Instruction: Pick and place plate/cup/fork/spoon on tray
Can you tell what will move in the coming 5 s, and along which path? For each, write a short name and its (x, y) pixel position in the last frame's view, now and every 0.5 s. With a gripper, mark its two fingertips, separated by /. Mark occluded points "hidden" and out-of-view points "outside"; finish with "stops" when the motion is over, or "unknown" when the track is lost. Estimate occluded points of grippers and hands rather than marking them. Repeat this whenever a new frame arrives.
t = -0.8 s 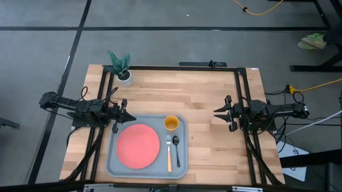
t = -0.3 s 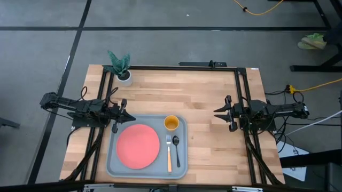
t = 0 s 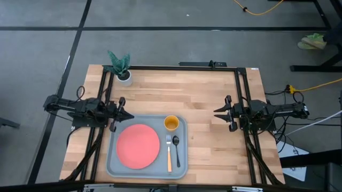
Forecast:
robot's left gripper: (134, 118)/(134, 118) (136, 109)/(136, 109) stops

